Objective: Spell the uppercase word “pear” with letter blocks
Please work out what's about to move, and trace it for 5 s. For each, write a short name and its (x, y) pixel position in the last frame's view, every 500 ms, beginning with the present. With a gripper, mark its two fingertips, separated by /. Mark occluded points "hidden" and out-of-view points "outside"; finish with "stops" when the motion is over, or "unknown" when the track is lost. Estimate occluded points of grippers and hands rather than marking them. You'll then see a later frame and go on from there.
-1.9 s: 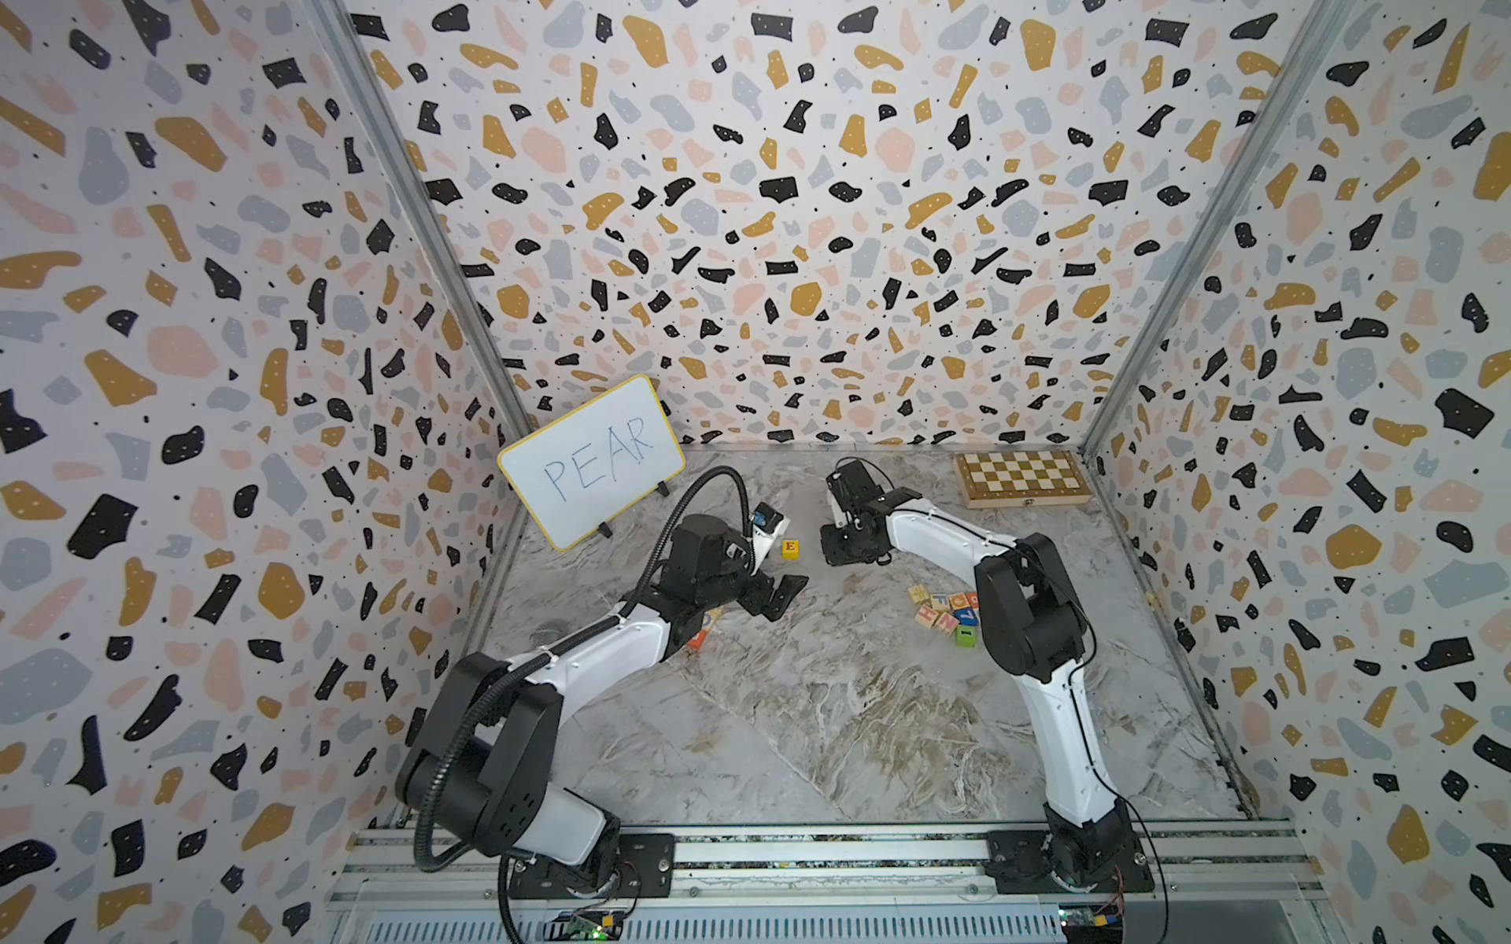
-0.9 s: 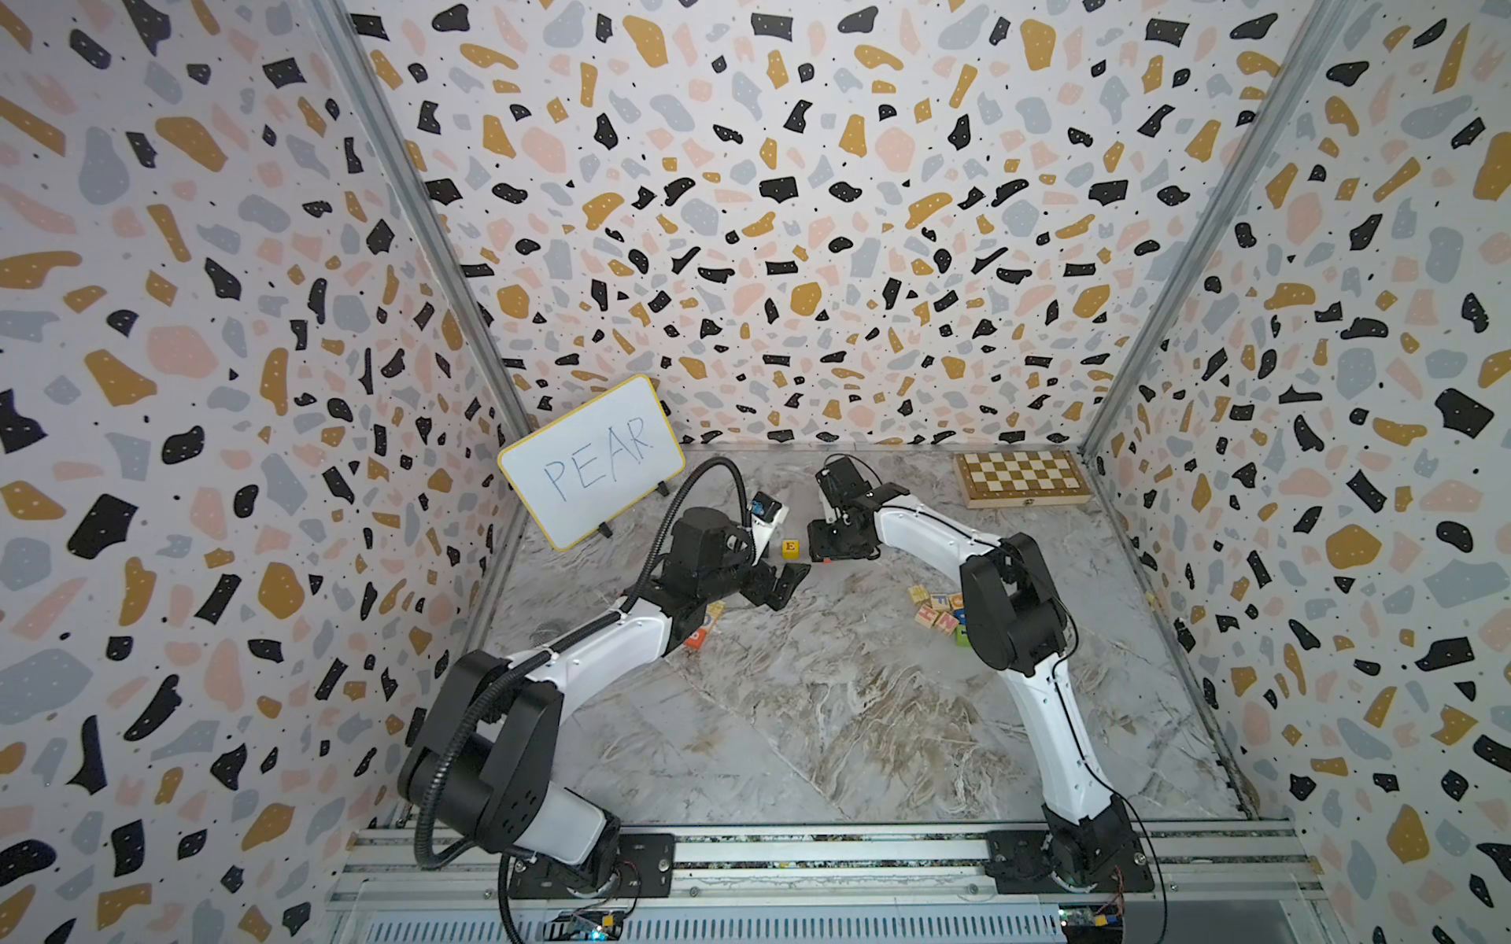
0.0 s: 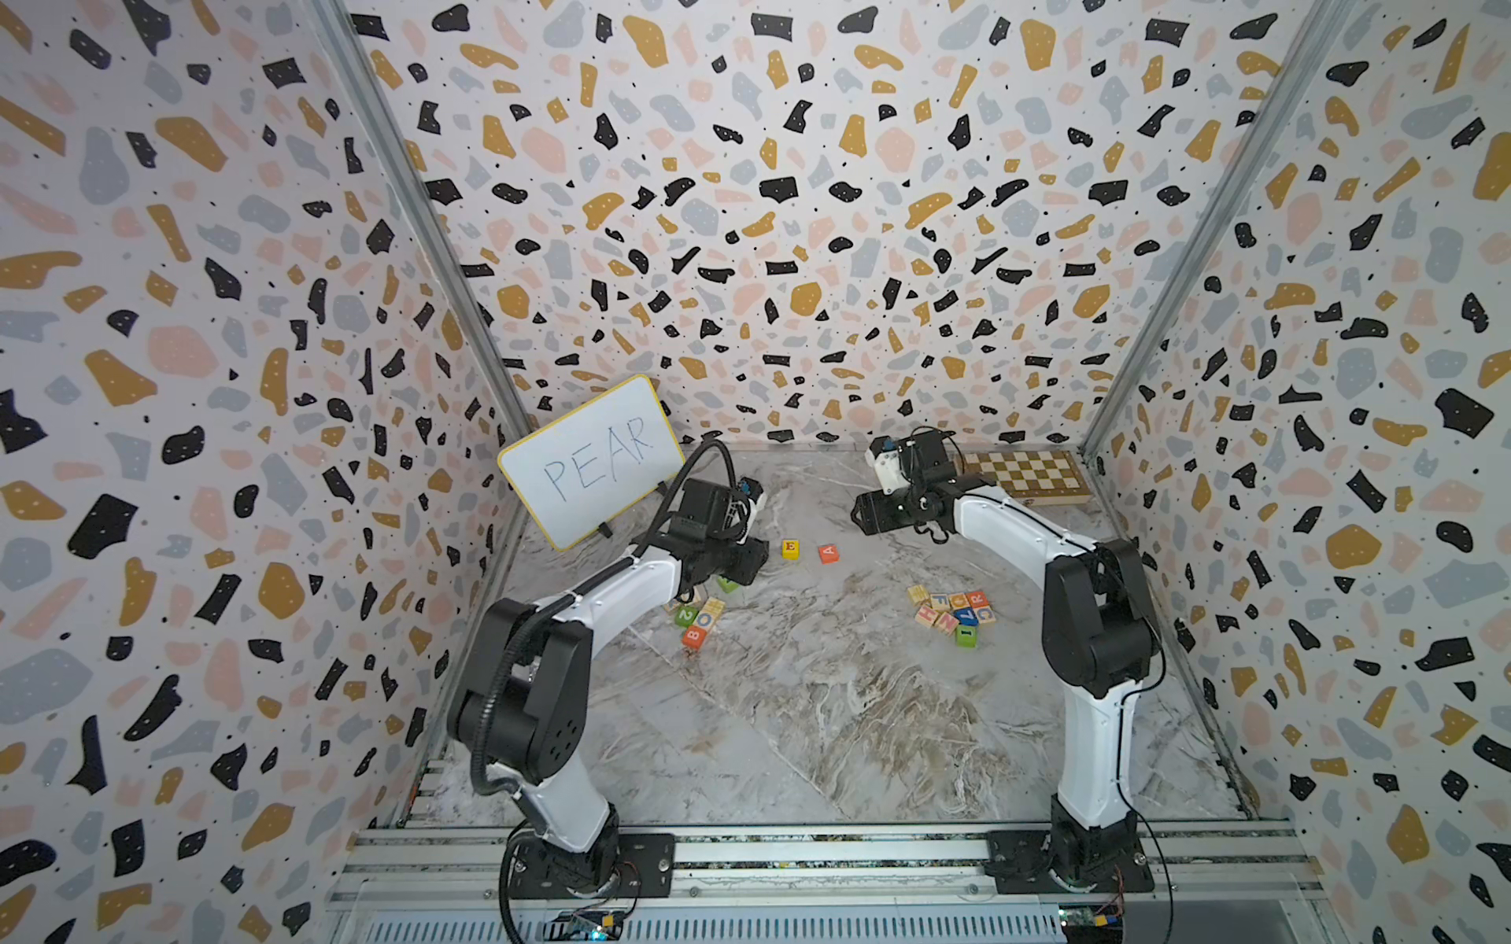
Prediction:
orange-red letter block: (694, 637) (694, 637) (694, 637) (694, 637) (694, 637) (688, 649) (680, 666) stops
green letter block: (730, 581) hidden hidden (729, 582) (724, 588) (716, 602) (706, 618) stops
left gripper: (767, 545)/(741, 538) (757, 557)/(731, 552) (752, 553)/(725, 548) (753, 542)/(724, 537) (761, 548)/(735, 541) (756, 555)/(729, 548) (751, 557)/(723, 549) (794, 550)/(770, 536) (807, 558)/(784, 542) stops
right gripper: (859, 526)/(855, 505) (861, 526)/(856, 505) (862, 526)/(857, 505) (862, 525)/(858, 504) (865, 521)/(861, 500) (867, 535)/(855, 514) (869, 559)/(845, 541) (863, 570)/(835, 558) (846, 567)/(825, 556) (835, 560)/(820, 552) (833, 559)/(819, 552)

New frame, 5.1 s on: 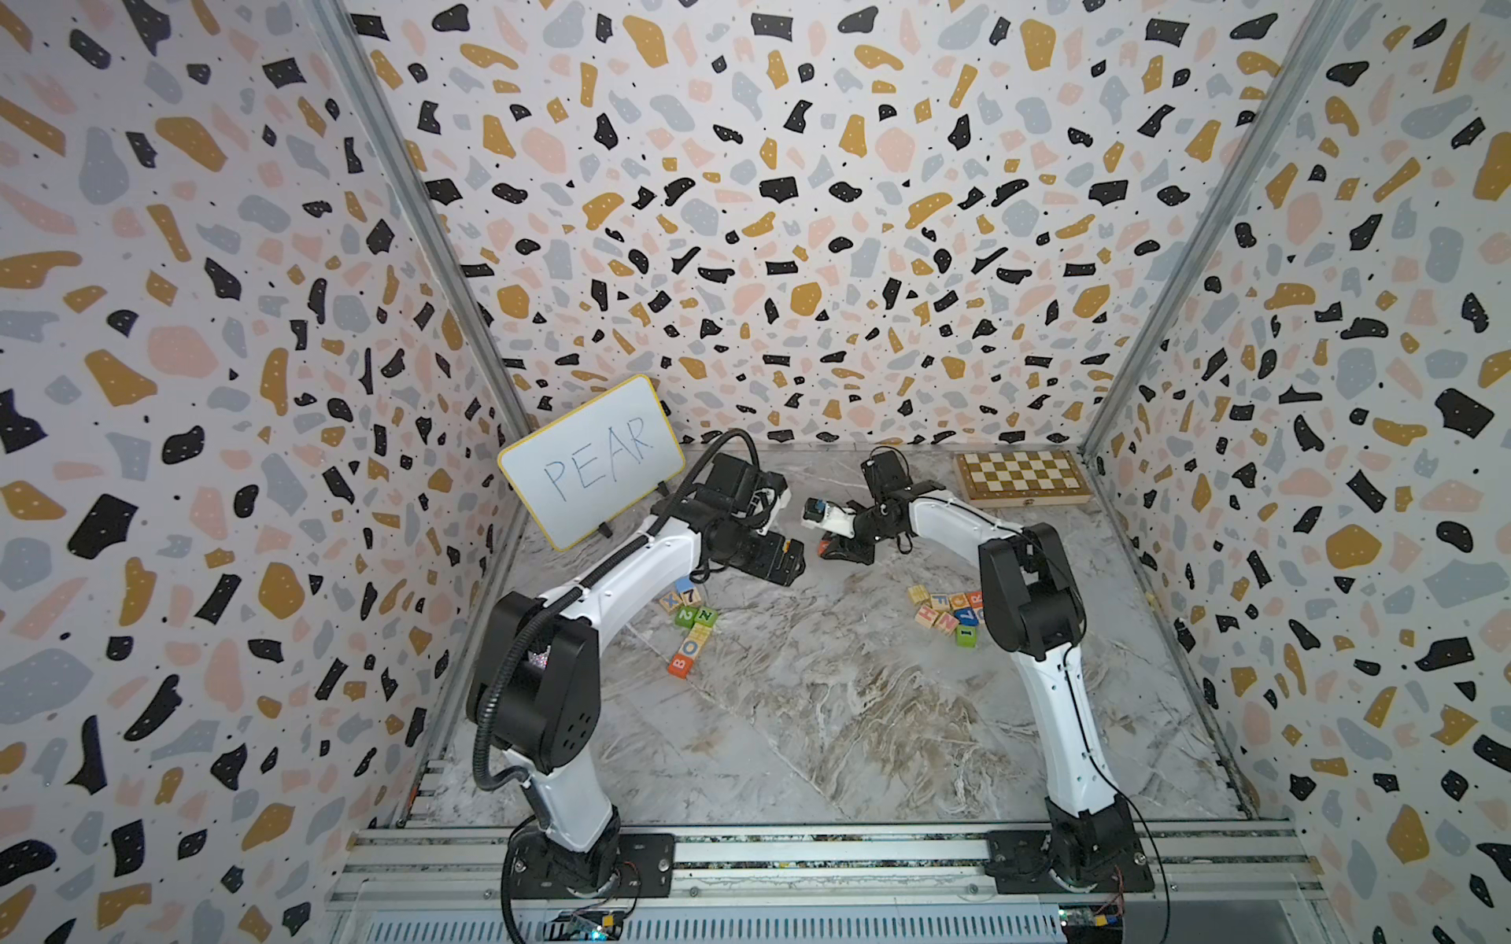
right gripper: (833, 559)/(819, 552) (836, 559)/(821, 552) (833, 524)/(824, 507) (817, 557)/(812, 538) (819, 555)/(815, 536) (817, 555)/(812, 536) (815, 559)/(810, 540) (813, 561)/(808, 542) (814, 564)/(809, 545) (820, 549)/(815, 524) (881, 537)/(874, 513)

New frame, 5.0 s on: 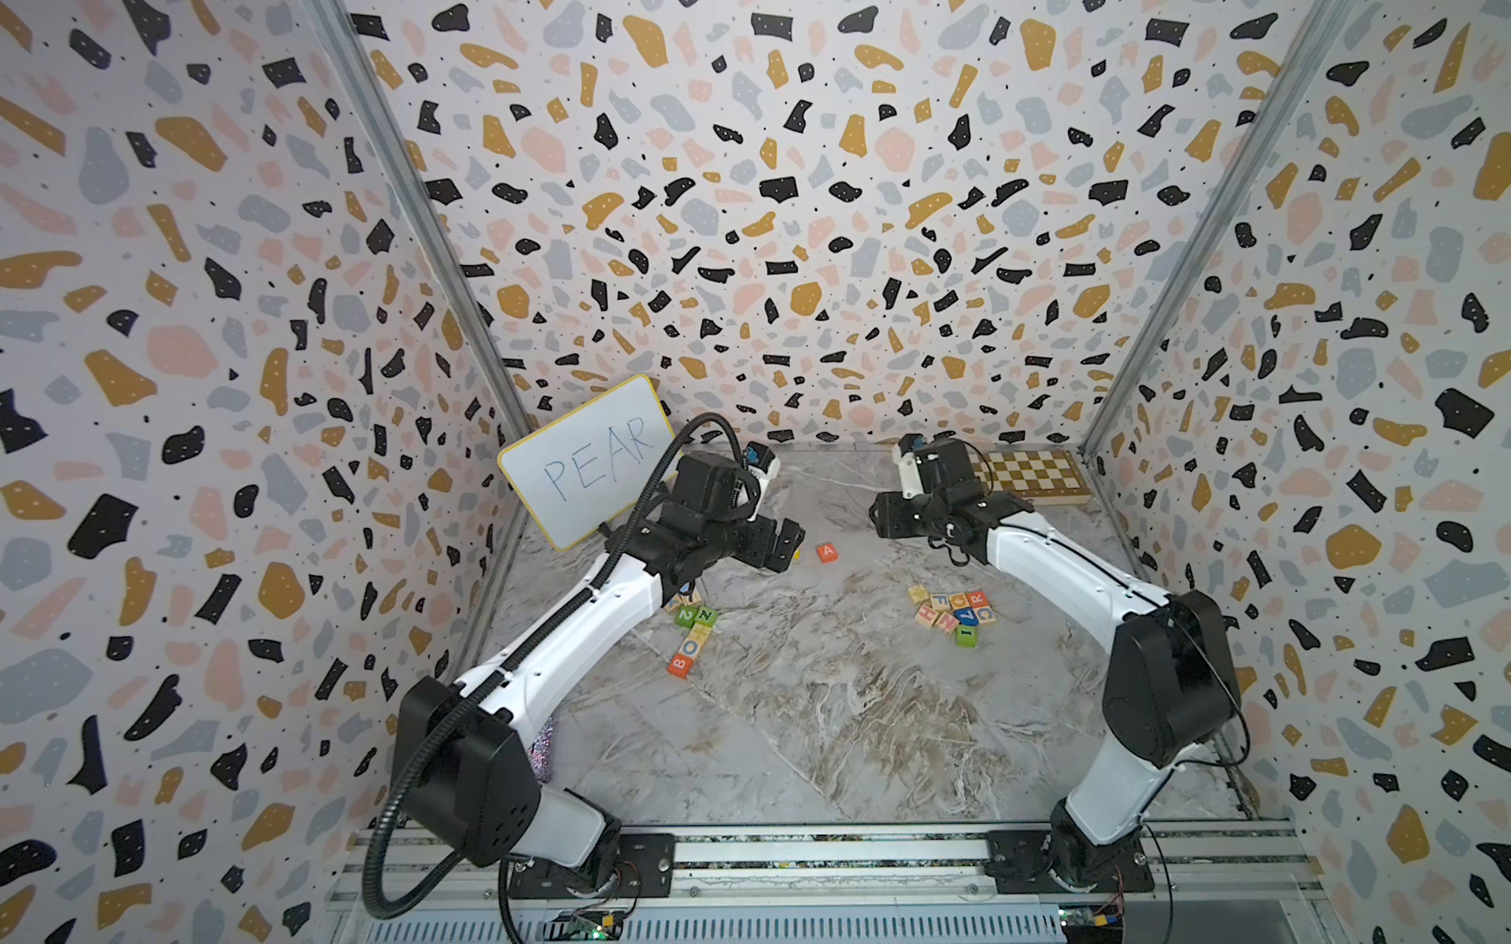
left gripper: (803, 536)/(779, 524) (855, 564)/(833, 548) (903, 606)/(885, 587) (923, 627)/(906, 606) (928, 629)/(912, 608) (924, 621)/(907, 600) (906, 594)/(885, 575) (858, 568)/(837, 551) (817, 550)/(796, 536) stops
right gripper: (878, 533)/(871, 510) (918, 575)/(912, 553) (961, 599)/(957, 576) (971, 607)/(968, 583) (972, 605)/(970, 585) (964, 595)/(962, 578) (937, 568)/(936, 550) (893, 559)/(890, 540) (857, 558)/(852, 539) stops

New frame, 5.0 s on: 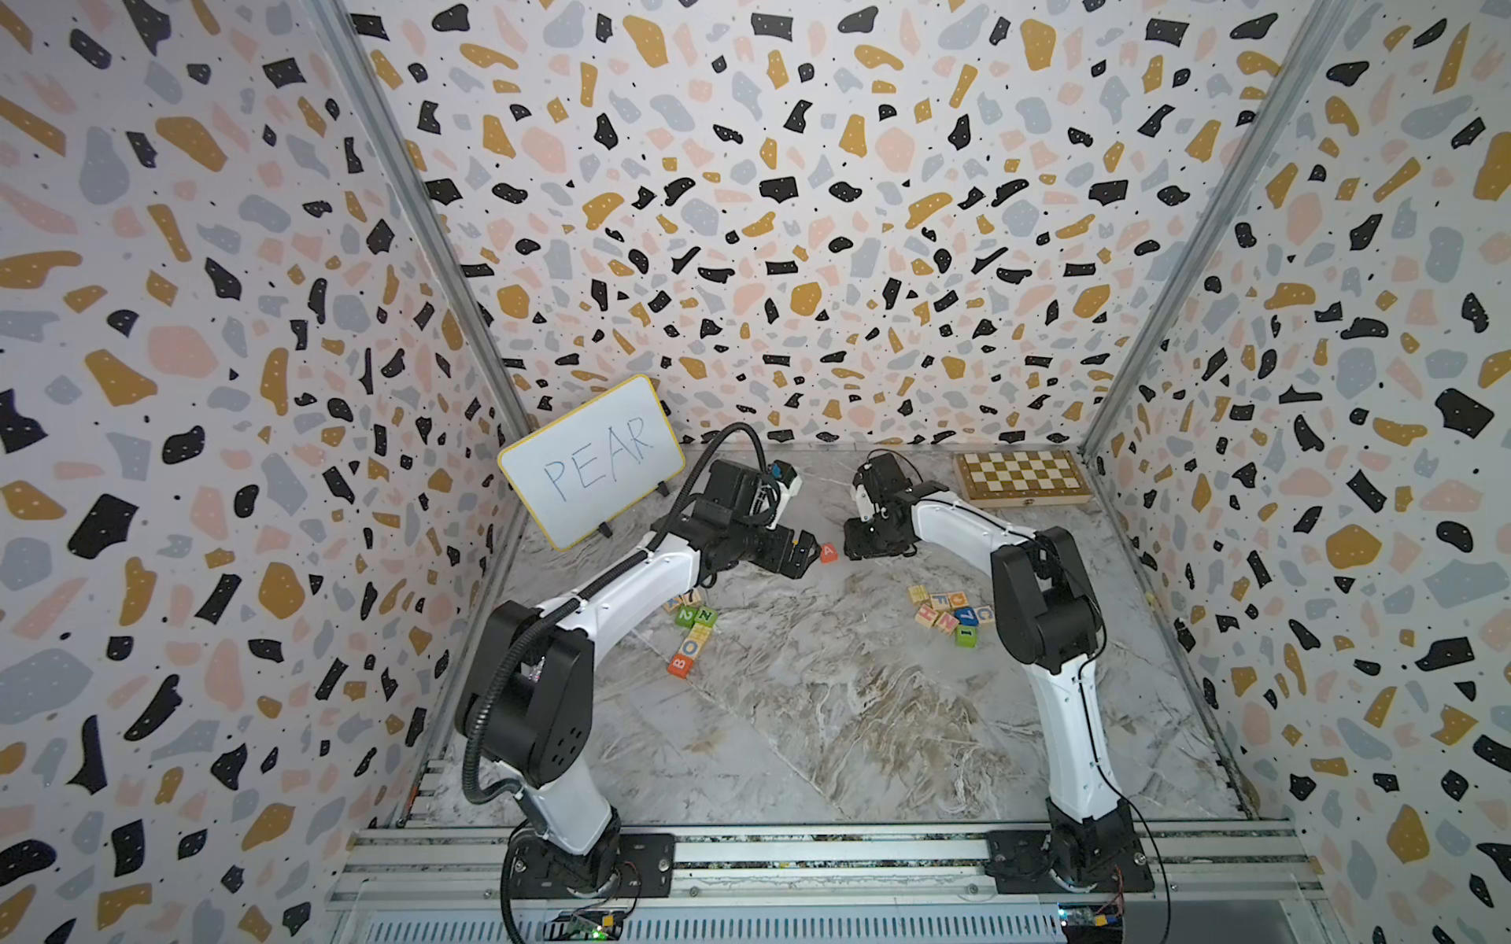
right gripper: (850, 557)/(845, 533) (892, 514)/(869, 496) (892, 555)/(864, 543) (887, 568)/(859, 561) (875, 564)/(855, 554) (871, 561)/(853, 552) (862, 559)/(845, 550) (864, 559)/(847, 549) (868, 556)/(854, 542) (854, 550)/(849, 532) (848, 553)/(845, 534)

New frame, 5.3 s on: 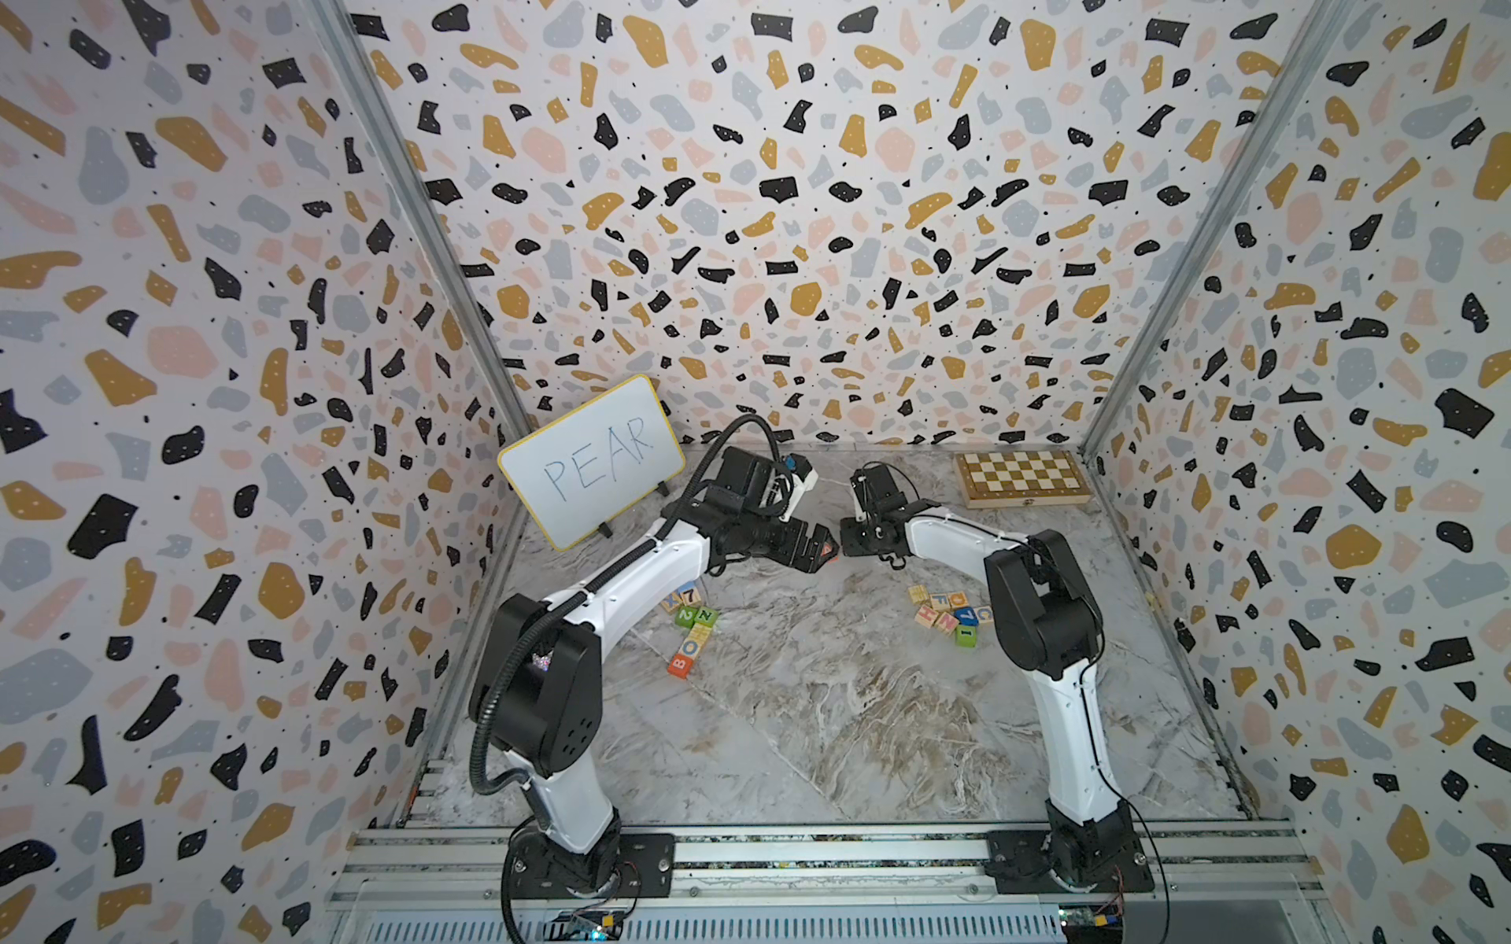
left gripper: (838, 548)/(819, 529) (838, 548)/(819, 529) (838, 548)/(819, 529) (832, 542)/(812, 525) (827, 536)/(806, 522) (822, 536)/(801, 522) (819, 536)/(798, 522) (820, 538)/(799, 524) (822, 538)/(801, 524) (822, 539)/(801, 525) (790, 558)/(763, 548)
right gripper: (845, 555)/(843, 536) (843, 555)/(841, 536) (843, 559)/(841, 538) (831, 562)/(828, 540) (820, 564)/(815, 543) (815, 561)/(811, 540) (812, 559)/(810, 538) (811, 557)/(809, 534) (843, 575)/(838, 547) (932, 611)/(915, 578) (1024, 609)/(976, 582)

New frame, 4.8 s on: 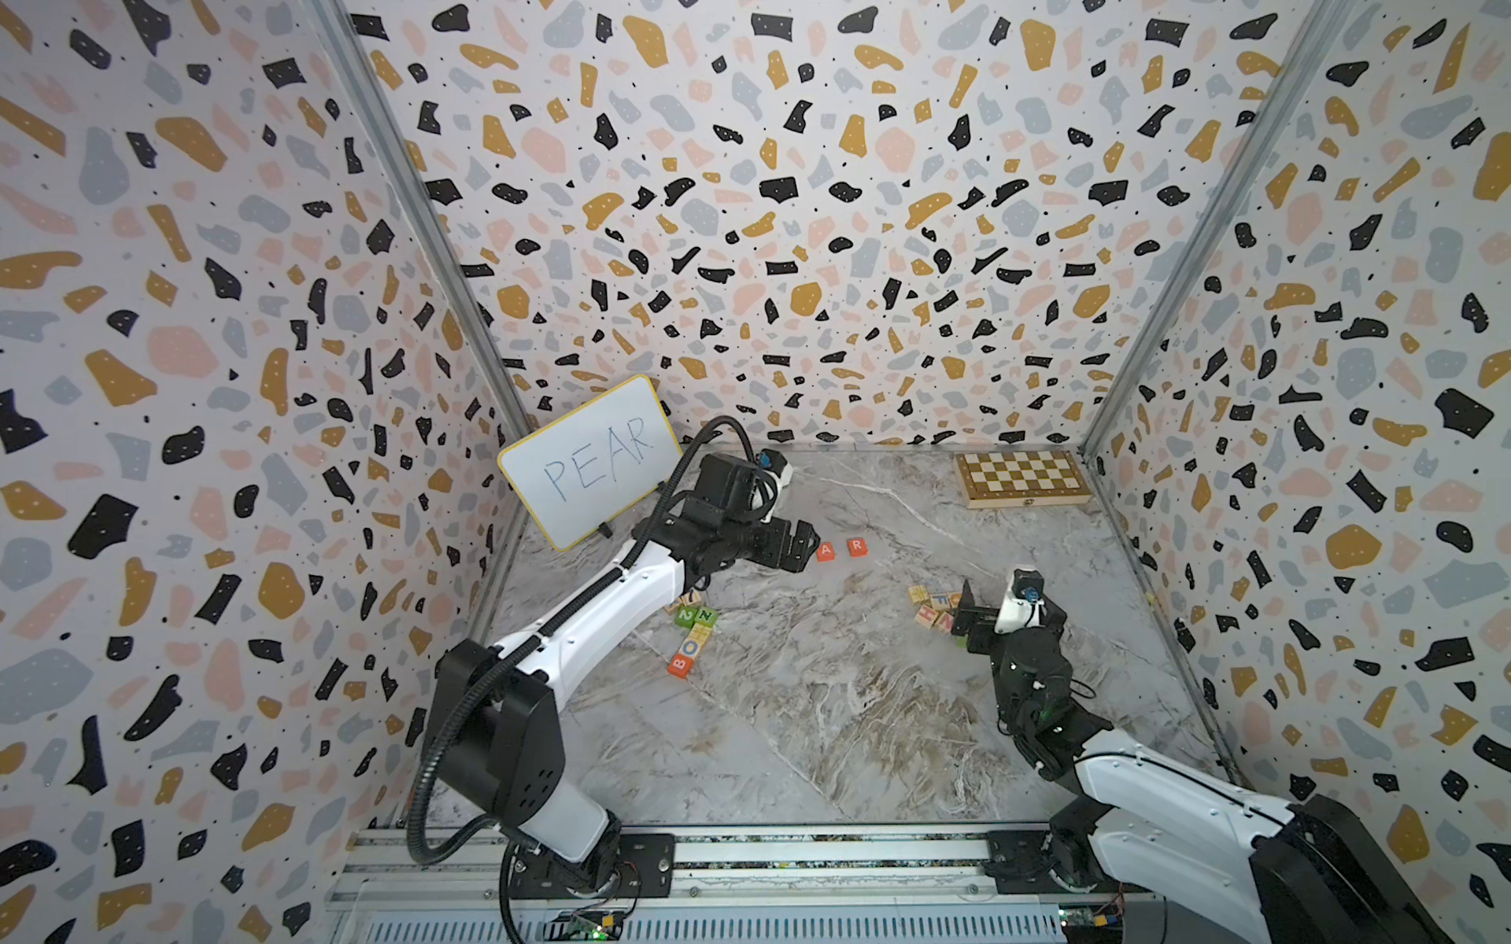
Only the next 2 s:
left gripper: (819, 540)/(798, 526) (746, 585)/(711, 581) (675, 595)/(604, 594) (664, 602)/(582, 602) (665, 592)/(587, 592)
right gripper: (992, 618)/(963, 585) (1072, 595)/(994, 578) stops

